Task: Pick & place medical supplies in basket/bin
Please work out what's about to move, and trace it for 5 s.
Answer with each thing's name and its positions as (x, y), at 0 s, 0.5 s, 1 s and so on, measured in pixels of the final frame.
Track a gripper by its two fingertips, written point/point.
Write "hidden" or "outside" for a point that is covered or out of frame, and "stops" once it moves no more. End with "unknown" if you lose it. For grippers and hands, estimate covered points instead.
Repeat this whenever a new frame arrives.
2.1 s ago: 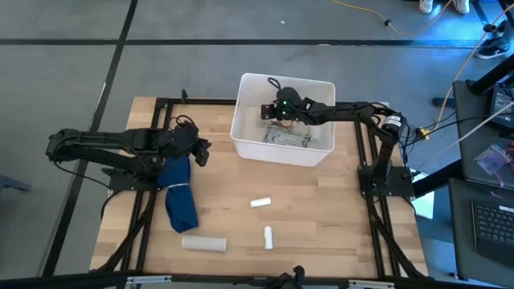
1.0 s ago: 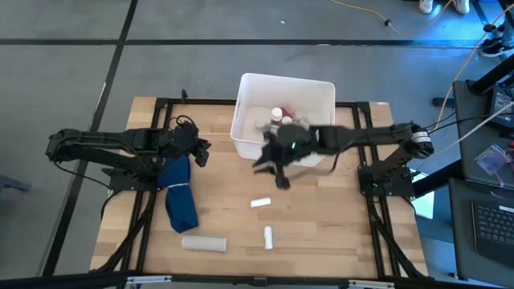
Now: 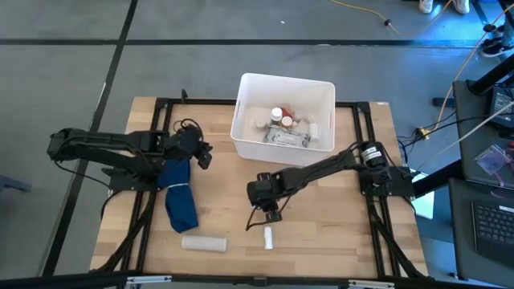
robot's left gripper: (209, 144)/(212, 147) (210, 151)/(213, 153) (229, 164)/(229, 167) (222, 190)/(221, 192) (218, 217)/(218, 219) (212, 227)/(213, 228) (207, 236)/(207, 238) (209, 237)/(209, 239) (209, 238)/(209, 240) (211, 250)/(210, 254) (217, 240)/(217, 246)
robot's right gripper: (262, 207)/(260, 199) (262, 208)/(259, 195) (263, 207)/(261, 198) (263, 198)/(263, 196) (246, 173)/(245, 170) (260, 118)/(261, 115) (267, 113)/(268, 111) (267, 127)/(268, 123) (262, 132)/(263, 127) stops

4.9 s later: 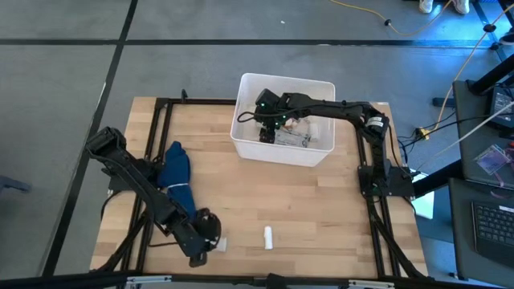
large beige bandage roll: (204, 243) (204, 243) (204, 243) (204, 243) (204, 243) (209, 237) (213, 230) (226, 167) (249, 116) (257, 114) (265, 122)
robot's left gripper: (216, 241)/(216, 247) (219, 235)/(220, 244) (211, 228)/(212, 244) (217, 232)/(218, 249) (212, 233)/(214, 249) (207, 237)/(207, 251) (217, 232)/(217, 239) (238, 173)/(239, 181) (255, 104)/(257, 112) (269, 110)/(270, 117) (267, 125)/(268, 131)
robot's right gripper: (260, 135)/(263, 126) (261, 136)/(265, 126) (261, 131)/(265, 122) (254, 120)/(257, 109) (251, 170)/(252, 156) (259, 178)/(261, 164) (264, 205)/(266, 191) (276, 214)/(281, 201) (276, 202)/(284, 191) (274, 190)/(285, 182) (276, 189)/(287, 182)

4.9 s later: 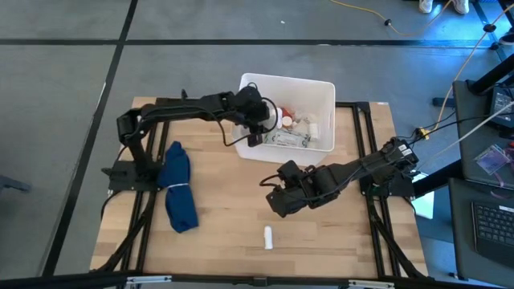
large beige bandage roll: (265, 122) (265, 122) (264, 122) (264, 121) (259, 122) (255, 125) hidden hidden hidden (251, 132) (251, 132)
white plastic bin: (283, 120) (283, 120) (283, 120) (282, 120) (279, 120) (274, 122) stops
robot's left gripper: (267, 123)/(268, 130) (266, 126)/(267, 132) (267, 133)/(267, 139) (263, 126)/(264, 131) (261, 122)/(262, 128) (259, 130)/(258, 138) (256, 127)/(255, 136) (256, 124)/(256, 133) (255, 126)/(255, 138) (254, 114)/(254, 128) (261, 110)/(261, 126)

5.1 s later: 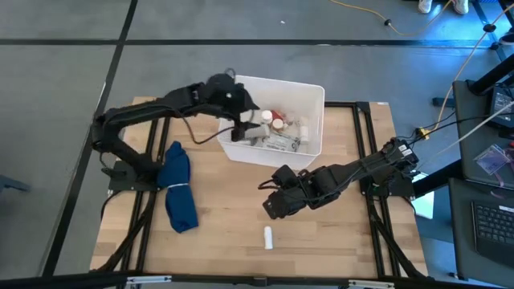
small white gauze roll: (268, 238) (268, 238) hidden hidden hidden (240, 156) (249, 118) (245, 134) (246, 141) stops
robot's left gripper: (259, 109)/(260, 125) (227, 122)/(225, 140) (213, 150)/(210, 169) (210, 162)/(207, 180) (195, 147)/(197, 164) (195, 150)/(196, 168) (197, 150)/(197, 169) (197, 148)/(197, 168) (197, 147)/(197, 167) (197, 143)/(198, 163) (194, 145)/(194, 162)
robot's right gripper: (270, 197)/(281, 189) (260, 221)/(271, 214) (266, 243)/(274, 237) (266, 244)/(273, 239) (252, 238)/(253, 236) (251, 140)/(253, 138) (252, 129)/(253, 127) (250, 141)/(251, 140) (250, 147)/(253, 141) (246, 131)/(251, 122) (269, 146)/(274, 133)

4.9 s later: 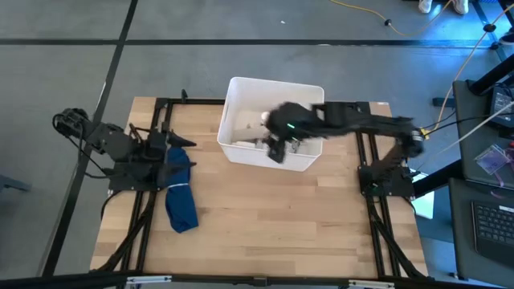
robot's left gripper: (197, 144)/(197, 162) (180, 140)/(177, 155) (185, 135)/(187, 149) (193, 138)/(197, 151) (196, 131)/(200, 142) (197, 128)/(201, 139) stops
robot's right gripper: (261, 139)/(266, 127) (303, 158)/(307, 145) (314, 163)/(315, 152) (326, 157)/(326, 146) (327, 154)/(328, 143) (325, 154)/(326, 144) (322, 150)/(323, 139) (330, 151)/(331, 140) (328, 156)/(330, 146) (323, 163)/(325, 152) (323, 162)/(325, 152)

